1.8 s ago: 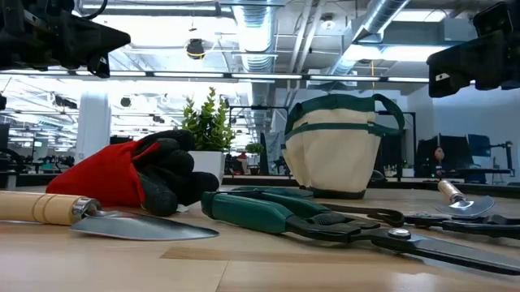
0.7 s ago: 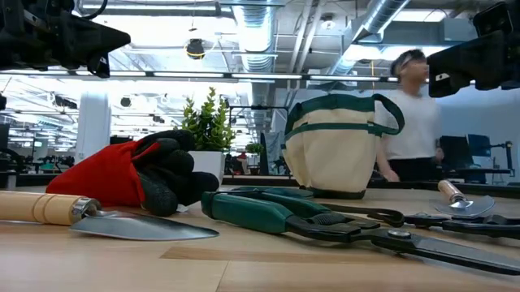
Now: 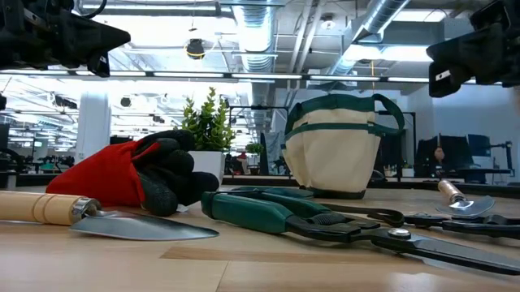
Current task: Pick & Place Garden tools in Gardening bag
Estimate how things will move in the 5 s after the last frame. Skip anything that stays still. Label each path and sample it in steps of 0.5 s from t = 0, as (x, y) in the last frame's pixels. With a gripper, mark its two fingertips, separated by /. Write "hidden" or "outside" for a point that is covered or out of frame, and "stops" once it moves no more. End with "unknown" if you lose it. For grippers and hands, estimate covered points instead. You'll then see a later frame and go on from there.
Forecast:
robot's left gripper: (129, 37)/(129, 37) (129, 36)/(129, 36) (129, 35)/(129, 35) (129, 35)/(129, 35) (129, 34)/(129, 34) (129, 33)/(129, 33) (129, 33)/(129, 33) (129, 33)/(129, 33) (129, 33)/(129, 33) (128, 29)/(128, 29) (131, 24)/(131, 23)
robot's right gripper: (426, 53)/(426, 53) (425, 54)/(425, 54) (425, 62)/(425, 62) (425, 63)/(425, 63) (425, 63)/(425, 63) (425, 63)/(425, 63) (425, 63)/(425, 63) (425, 63)/(425, 63) (425, 63)/(425, 63) (424, 56)/(424, 56) (425, 34)/(425, 34)

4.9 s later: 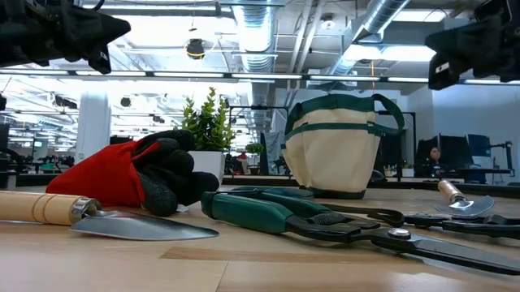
robot's left gripper: (130, 27)/(130, 27) (149, 22)/(149, 22) (171, 7)/(171, 7) (155, 8)/(155, 8) (141, 15)/(141, 14) (141, 15)/(141, 15) (141, 16)/(141, 15) (141, 16)/(140, 15) (141, 18)/(141, 18) (145, 30)/(145, 30) (145, 27)/(145, 27)
robot's right gripper: (425, 40)/(425, 40) (429, 14)/(429, 14) (419, 2)/(419, 2) (398, 22)/(398, 22) (414, 35)/(414, 35) (433, 29)/(433, 29) (437, 32)/(437, 32) (508, 63)/(508, 63) outside outside outside

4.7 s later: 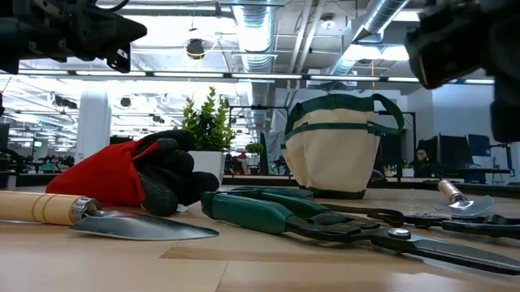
dark green pruning shears: (461, 224) (461, 224) (461, 224) (461, 224) (461, 224) (461, 224) (461, 224) (461, 213) (459, 186) (457, 160) (418, 36)
robot's right gripper: outside outside outside outside outside outside outside outside outside outside (462, 50)/(462, 53)

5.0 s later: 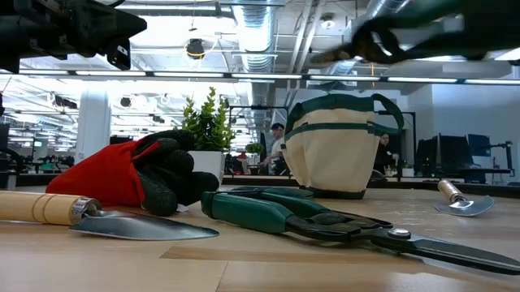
dark green pruning shears: (418, 36) (351, 24) (339, 62) (331, 84) hidden hidden hidden hidden hidden hidden hidden
robot's right gripper: (462, 50)/(462, 53) (356, 44)/(357, 45) (335, 64)/(336, 65) (331, 111)/(333, 111) (354, 121)/(355, 121) (354, 122)/(356, 122) (349, 118)/(357, 120) (313, 40)/(314, 41) outside outside (492, 55)/(492, 55)

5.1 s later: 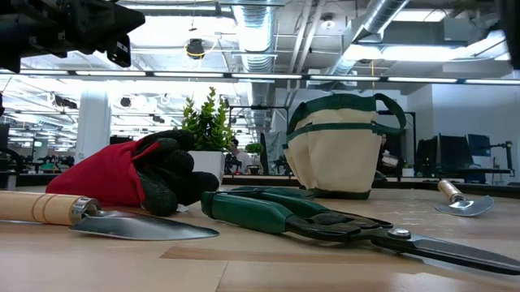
robot's left gripper: (143, 17)/(143, 16) (143, 16)/(143, 16) (143, 14)/(143, 14) (144, 12)/(144, 11) (144, 14)/(144, 14) (144, 15)/(144, 15) (145, 18)/(145, 18) (145, 25)/(145, 25) (145, 34)/(145, 34) (146, 37)/(146, 37) (147, 46)/(147, 46)
robot's right gripper: outside (495, 105)/(495, 105) (477, 80)/(477, 80) (422, 97)/(422, 97) (493, 139)/(493, 139) outside (402, 111)/(402, 111) (309, 131)/(309, 131) (297, 152)/(296, 151) (303, 189)/(287, 180) (301, 201)/(288, 193)

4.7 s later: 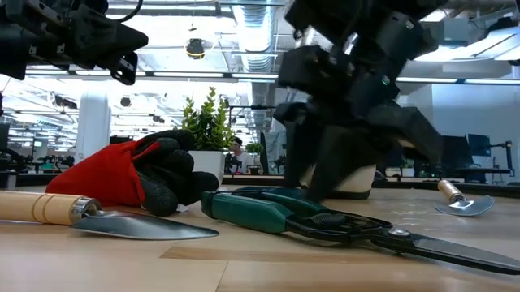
teal pruning shears with wrist strap: (280, 195) (281, 186) (282, 177) (284, 115) (295, 28) (313, 32) (324, 63) (327, 96) hidden hidden hidden
robot's left gripper: (146, 39)/(146, 39) (148, 50)/(148, 50) stops
robot's right gripper: (306, 203)/(286, 191) (303, 202)/(294, 198) (297, 199)/(294, 198) (281, 111)/(278, 113) outside (297, 15)/(300, 17) (306, 54)/(309, 55) (316, 98)/(320, 99) (321, 115)/(325, 116) (303, 92)/(315, 95) (321, 58)/(322, 58)

